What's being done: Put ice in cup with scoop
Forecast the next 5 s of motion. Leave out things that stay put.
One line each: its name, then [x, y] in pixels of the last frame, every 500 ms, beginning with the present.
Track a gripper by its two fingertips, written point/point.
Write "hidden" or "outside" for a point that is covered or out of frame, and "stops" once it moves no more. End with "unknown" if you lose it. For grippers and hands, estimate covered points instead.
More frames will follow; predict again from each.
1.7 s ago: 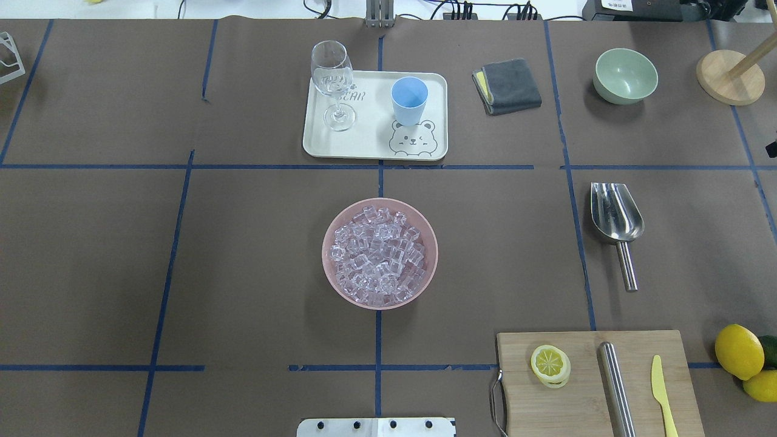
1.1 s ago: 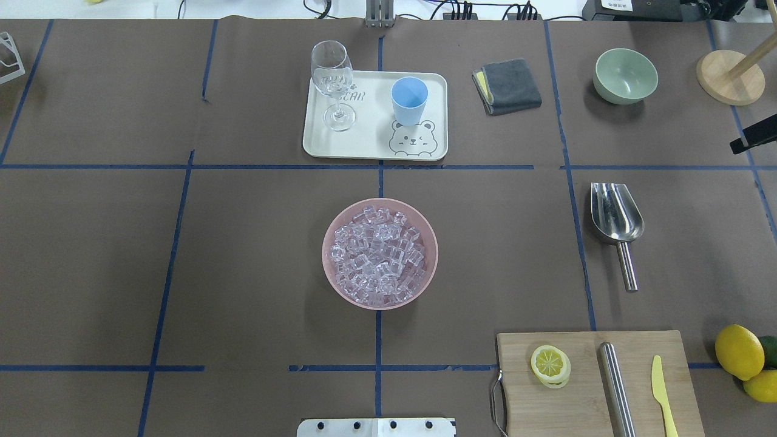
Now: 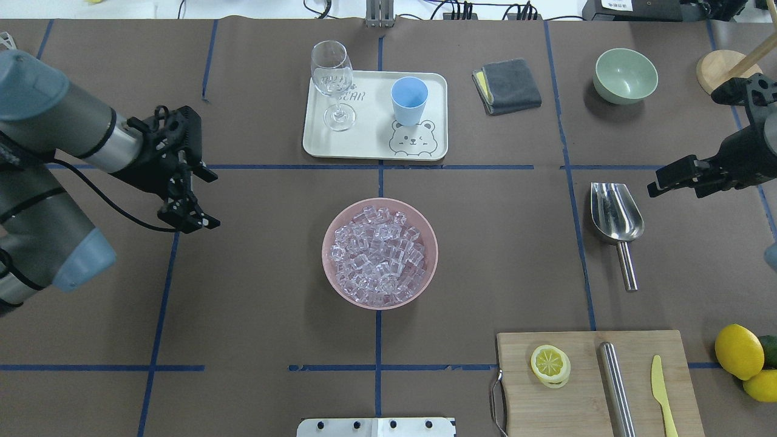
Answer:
metal scoop: [618, 223] [618, 223] [618, 223] [618, 223] [618, 223] [618, 223] [617, 223] [617, 219] [616, 207] [598, 194] [557, 195]
robot's left gripper: [215, 182]/[216, 225] [291, 222]/[288, 267] [310, 244]/[304, 290] [312, 244]/[305, 290] [313, 243]/[306, 290] [314, 242]/[307, 289] [314, 242]/[307, 289] [313, 239]/[306, 287] [312, 237]/[306, 285] [311, 233]/[305, 281] [309, 228]/[303, 276]
robot's right gripper: [650, 193]/[693, 193] [624, 215]/[669, 216] [594, 252]/[643, 257] [620, 272]/[664, 276] [603, 273]/[647, 278] [593, 277]/[634, 280] [599, 278]/[625, 280] [610, 272]/[620, 273] [621, 254]/[630, 253] [619, 245]/[629, 242] [592, 243]/[600, 237]

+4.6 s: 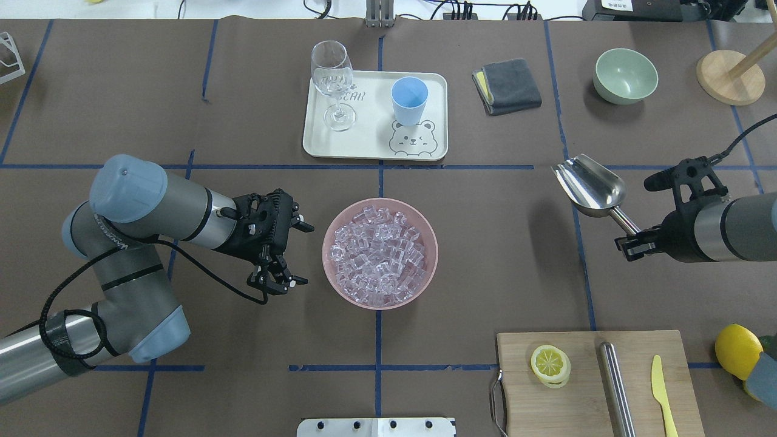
metal scoop: [595, 193] [553, 195] [515, 199] [480, 198] [454, 212] [447, 236] [442, 239] [436, 247] [425, 263] [415, 271] [408, 269]
robot's right gripper: [617, 244]/[626, 240] [590, 243]/[597, 237] [561, 242]/[567, 234] [526, 224]/[531, 215] [516, 236]/[520, 225] [512, 250]/[515, 238] [502, 243]/[504, 230] [493, 245]/[495, 232] [488, 262]/[489, 249] [478, 269]/[479, 256] [464, 268]/[465, 256]

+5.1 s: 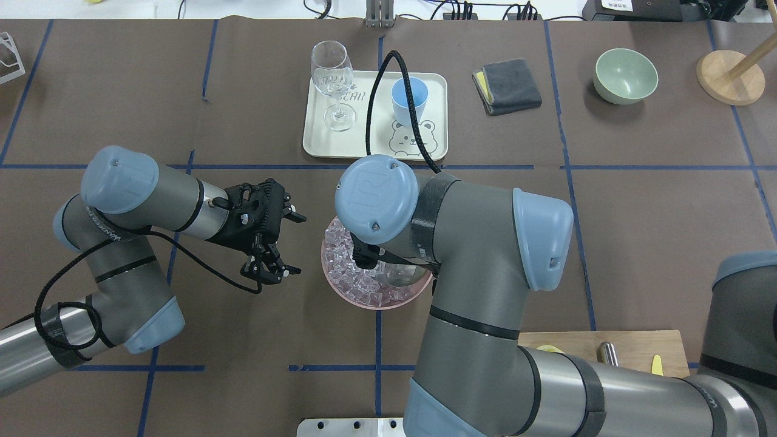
metal scoop: [407, 268] [403, 265] [403, 264] [402, 263] [402, 262] [406, 262] [408, 262] [409, 260] [410, 258] [411, 256] [417, 245]
small heap of clear ice cubes: [378, 261] [370, 261] [369, 261] [368, 260] [369, 260] [375, 260] [383, 262] [391, 261] [393, 259] [393, 259] [393, 246]
robot's right gripper: [463, 268]/[464, 256] [468, 271]/[469, 260] [468, 276]/[470, 265] [468, 281]/[469, 270] [470, 283]/[472, 272] [474, 283]/[476, 273] [473, 285]/[474, 275] [472, 281]/[473, 272] [471, 282]/[472, 272] [474, 280]/[475, 270] [476, 270]/[478, 260]

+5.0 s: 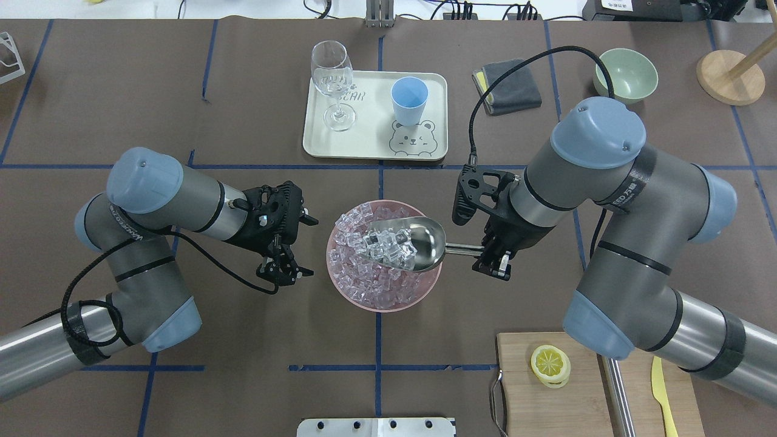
metal scoop: [416, 245] [423, 239] [428, 219] [438, 181] [444, 143] [449, 106] [449, 98] [446, 90] stops
small heap of clear ice cubes: [392, 246] [399, 239] [400, 217] [412, 175] [424, 137] [435, 100] [438, 90] [436, 82] [438, 86] [427, 88] [413, 98]
robot's right gripper: [477, 270]/[478, 260] [483, 268]/[485, 259] [479, 259]/[482, 250] [481, 233]/[487, 226] [487, 190]/[495, 184] [477, 159]/[485, 155] [473, 145]/[481, 142] [475, 137]/[483, 133] [480, 136]/[488, 132] [483, 133]/[492, 128] [482, 128]/[490, 122]

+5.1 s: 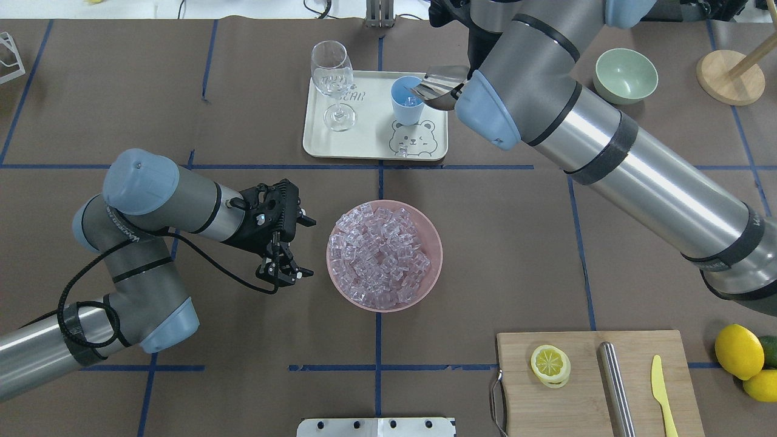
metal scoop: [446, 89] [490, 101] [536, 115] [587, 137] [623, 158] [632, 180] [632, 200] [627, 209] [625, 215] stops
robot's left gripper: [313, 227]/[310, 273] [310, 225]/[307, 271] [296, 194]/[295, 241] [255, 145]/[260, 191] [180, 130]/[189, 172] [96, 110]/[120, 145] [26, 123]/[58, 151] outside/[30, 148] stops
robot's right gripper: [482, 127]/[491, 122] [519, 145]/[528, 140] [556, 169]/[567, 166] [597, 193]/[607, 192] [632, 213]/[643, 212] [645, 231]/[655, 230] [633, 256]/[643, 256] [627, 266]/[636, 265] [622, 273]/[631, 272] [622, 273]/[632, 273] [612, 272]/[640, 273]

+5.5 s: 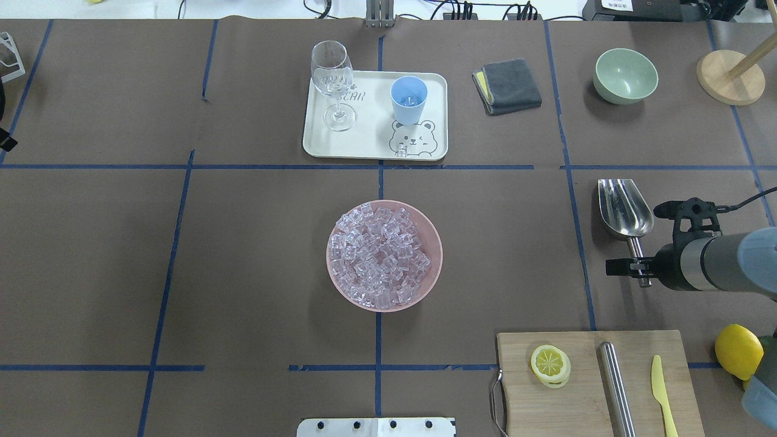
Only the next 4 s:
robot's left gripper: outside/[8, 147] outside outside outside outside outside outside outside outside
robot's right gripper: [608, 269]/[653, 270] [658, 239]/[704, 238] [736, 209]/outside outside outside outside outside outside outside

